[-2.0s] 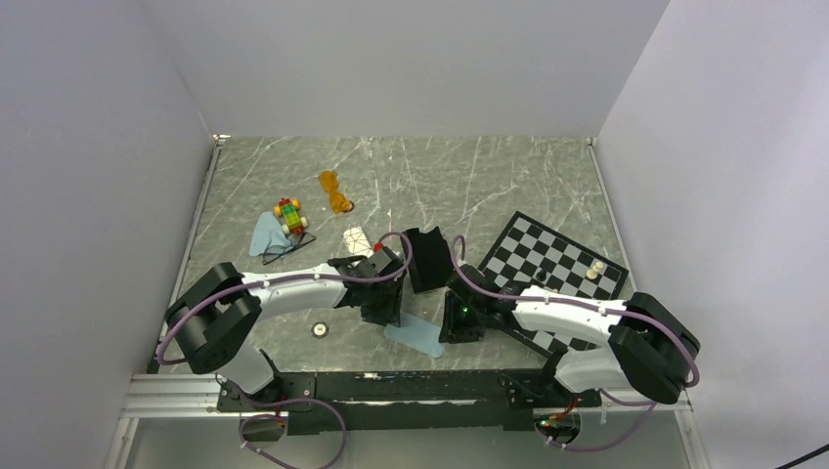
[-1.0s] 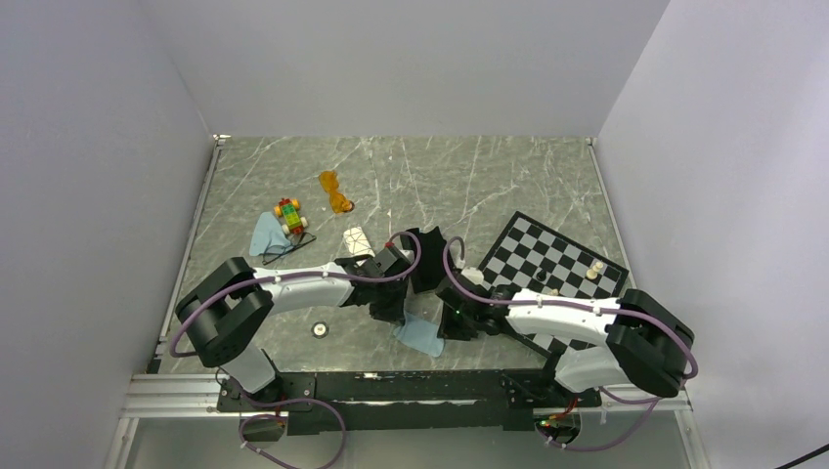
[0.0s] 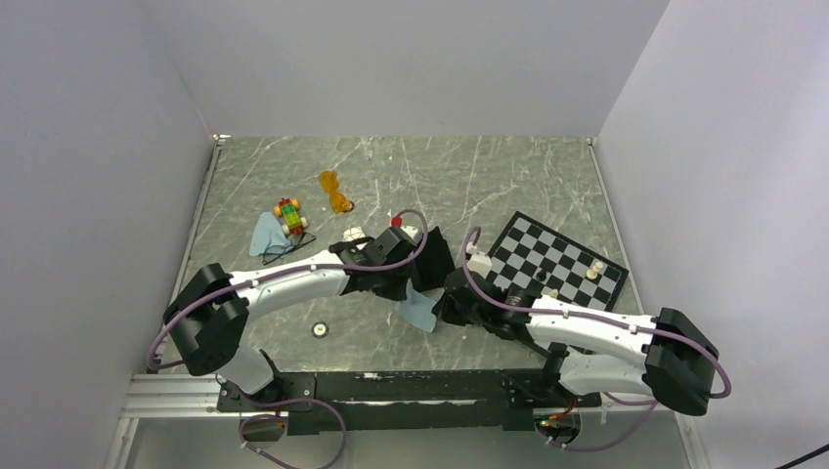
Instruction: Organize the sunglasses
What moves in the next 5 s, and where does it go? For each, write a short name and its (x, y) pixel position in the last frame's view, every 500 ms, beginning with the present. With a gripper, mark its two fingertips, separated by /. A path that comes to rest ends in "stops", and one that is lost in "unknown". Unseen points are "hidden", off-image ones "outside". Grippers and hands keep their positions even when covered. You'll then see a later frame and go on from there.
light blue cleaning cloth: (417, 308) (418, 275) (418, 256) stops
robot's left gripper: (404, 296)/(404, 296) (411, 250)/(411, 250) (414, 231)/(414, 231) (425, 229)/(425, 229) (426, 228)/(426, 228) (422, 227)/(422, 227) (422, 230)/(422, 230) (420, 233)/(420, 233) stops
robot's right gripper: (434, 309)/(434, 309) (433, 283)/(433, 283) (430, 262)/(430, 262) (438, 253)/(438, 253) (436, 260)/(436, 260) (433, 262)/(433, 262) (432, 263)/(432, 263) stops

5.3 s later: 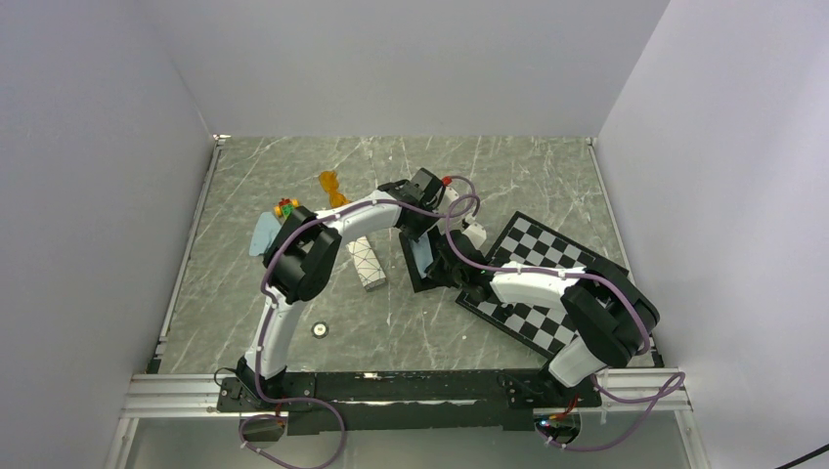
robot's left gripper: (414, 235)/(414, 235) (411, 238)/(411, 238) (412, 234)/(412, 234) (411, 233)/(411, 233) (408, 238)/(408, 238) (408, 237)/(410, 239) (404, 229)/(416, 239) (362, 210)/(397, 216) (294, 242)/(328, 230) (271, 253)/(301, 232) (271, 274)/(287, 245)
robot's right gripper: (428, 269)/(428, 269) (429, 270)/(429, 270) (429, 271)/(429, 271) (429, 271)/(429, 271) (429, 273)/(429, 273) (429, 273)/(431, 274) (430, 266)/(436, 269) (426, 246)/(431, 248) (414, 253)/(415, 253) (412, 251)/(418, 252) (437, 214)/(469, 223)

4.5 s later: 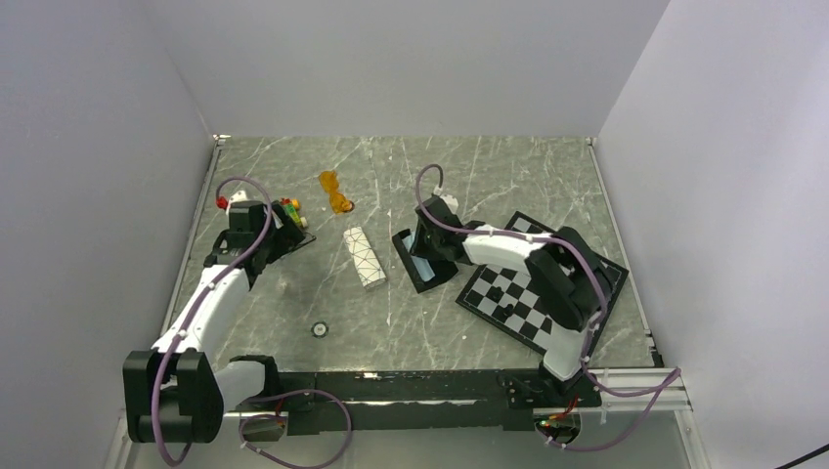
thin wire-frame glasses: (289, 249) (289, 249) (289, 249) (290, 249) (293, 250) (295, 252) (296, 253) (296, 253) (295, 254) (296, 258) (303, 267)
robot's left gripper: (271, 253)/(300, 232) (271, 274)/(286, 245) (274, 274)/(281, 247) (271, 263)/(276, 241) (269, 258)/(270, 251) (266, 262)/(268, 256) (261, 271)/(264, 263) (269, 264)/(271, 259) stops
robot's right gripper: (412, 250)/(418, 252) (437, 214)/(469, 224) (441, 218)/(475, 227) (446, 216)/(479, 226) (449, 219)/(482, 229) (422, 233)/(453, 225) (323, 252)/(331, 224) (304, 262)/(312, 239) (298, 264)/(305, 245) (295, 268)/(300, 255) (304, 279)/(310, 266)

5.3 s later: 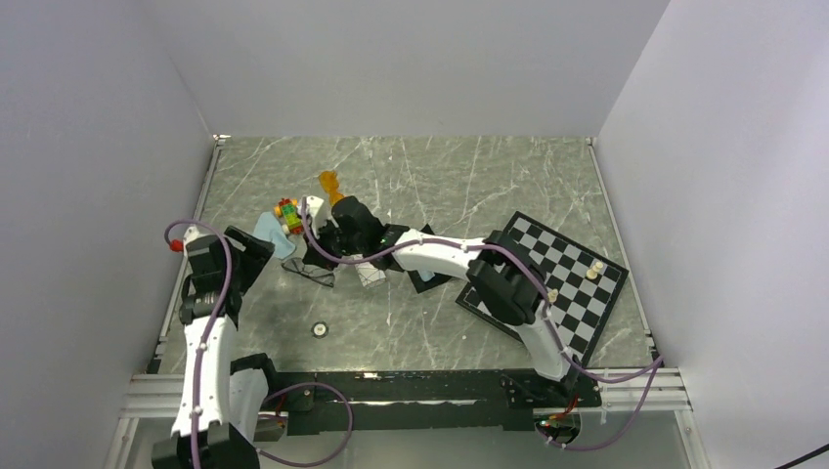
thin wire-frame glasses: (308, 272) (308, 272) (307, 272) (320, 275) (341, 279) (348, 279) (344, 273) (341, 267) (336, 251) (336, 214) (341, 207)
robot's left gripper: (253, 270)/(270, 244) (250, 278)/(270, 247) (250, 284)/(271, 253) (265, 279)/(285, 251) (289, 266)/(307, 247) (326, 287)/(332, 275) (346, 284)/(346, 280) (350, 282)/(350, 282) (345, 264)/(346, 264) (336, 234)/(338, 235) (342, 231)/(343, 232)
robot's right gripper: (304, 262)/(304, 262) (295, 263)/(300, 252) (300, 282)/(305, 269) (312, 276)/(312, 276) (336, 268)/(336, 268) (347, 274)/(347, 274) (341, 271)/(341, 271) (346, 273)/(342, 258) (361, 277)/(360, 252) (375, 225)/(395, 208) (365, 227)/(371, 221)

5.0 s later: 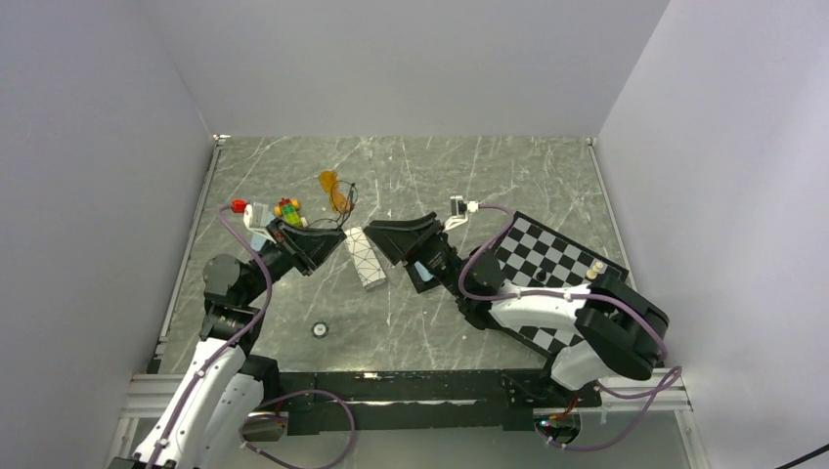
thin wire-frame glasses: (341, 207) (348, 207) (354, 207) (360, 207) (395, 192) (424, 201) (421, 234) (416, 242) (418, 247) (419, 253) (420, 256)
robot's left gripper: (342, 231)/(344, 232) (350, 232)/(351, 234) (353, 237)/(354, 239) (349, 235)/(357, 243) (332, 247)/(352, 251) (362, 259)/(383, 250) (386, 251)/(406, 241) (394, 253)/(415, 243) stops
robot's right gripper: (365, 227)/(370, 222) (349, 227)/(351, 225) (347, 226)/(348, 225) (349, 223)/(349, 223) (395, 197)/(395, 197) (435, 216)/(435, 216) (430, 247)/(430, 247) (423, 248)/(423, 248) (422, 254)/(422, 254) stops

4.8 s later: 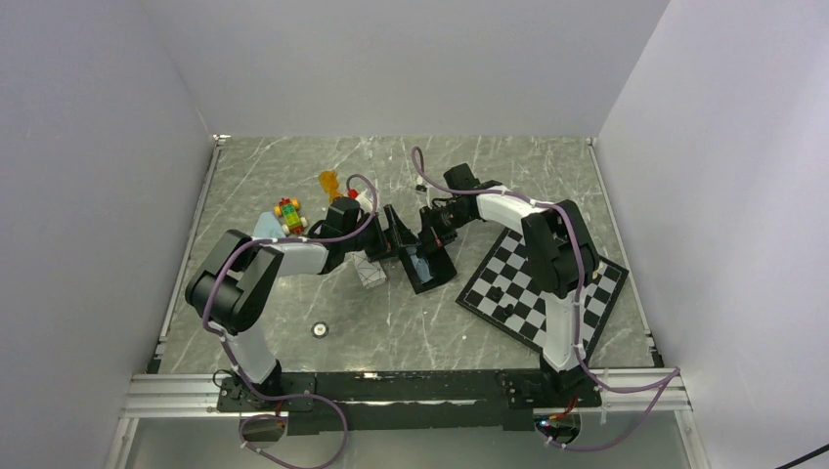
robot's left gripper: (399, 252)/(420, 242) (400, 252)/(421, 242) (400, 253)/(422, 243) (401, 255)/(423, 245) (401, 256)/(423, 246) (402, 263)/(407, 261) (401, 260)/(405, 259) (402, 261)/(407, 259) (402, 261)/(408, 260) (387, 253)/(409, 246) (328, 249)/(361, 237)
robot's right gripper: (418, 255)/(418, 255) (415, 255)/(415, 255) (414, 257)/(418, 257) (417, 251)/(424, 250) (420, 242)/(429, 241) (446, 228)/(452, 228) (452, 242)/(454, 242) (436, 253)/(439, 253) (430, 254)/(437, 254) (426, 242)/(437, 241) (413, 254)/(425, 252)

